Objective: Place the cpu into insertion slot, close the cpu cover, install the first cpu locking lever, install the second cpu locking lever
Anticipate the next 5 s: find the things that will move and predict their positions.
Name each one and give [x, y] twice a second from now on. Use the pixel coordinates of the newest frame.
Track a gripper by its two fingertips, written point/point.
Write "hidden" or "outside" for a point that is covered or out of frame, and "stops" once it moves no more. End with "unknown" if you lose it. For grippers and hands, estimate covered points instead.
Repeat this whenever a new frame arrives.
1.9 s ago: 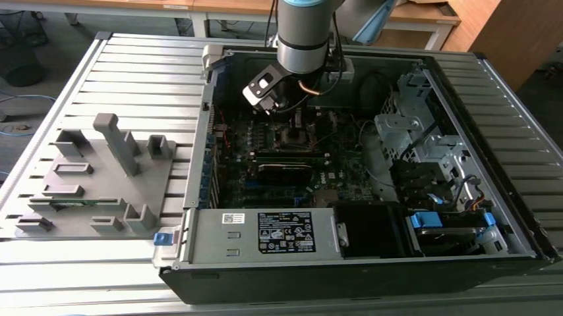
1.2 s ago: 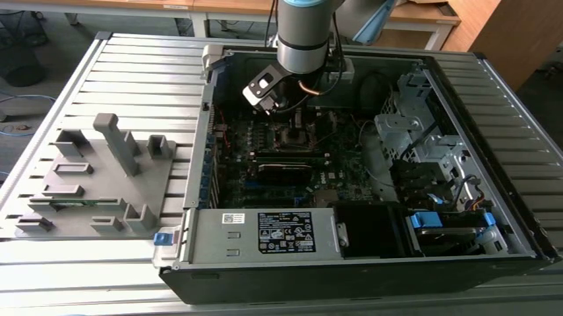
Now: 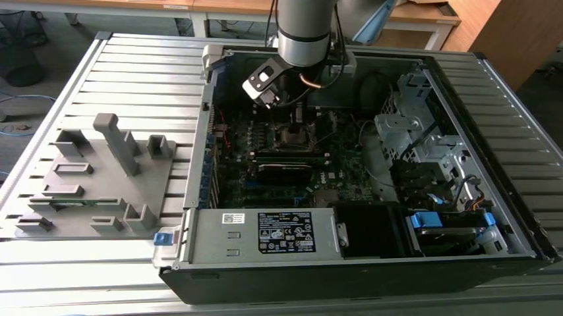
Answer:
gripper: [297, 131]/[297, 131] [297, 131]/[297, 131] [297, 130]/[297, 130] [297, 130]/[297, 129] [297, 129]/[297, 129] [297, 128]/[297, 128] [297, 126]/[297, 126] [298, 123]/[298, 123] [298, 121]/[298, 121] stops

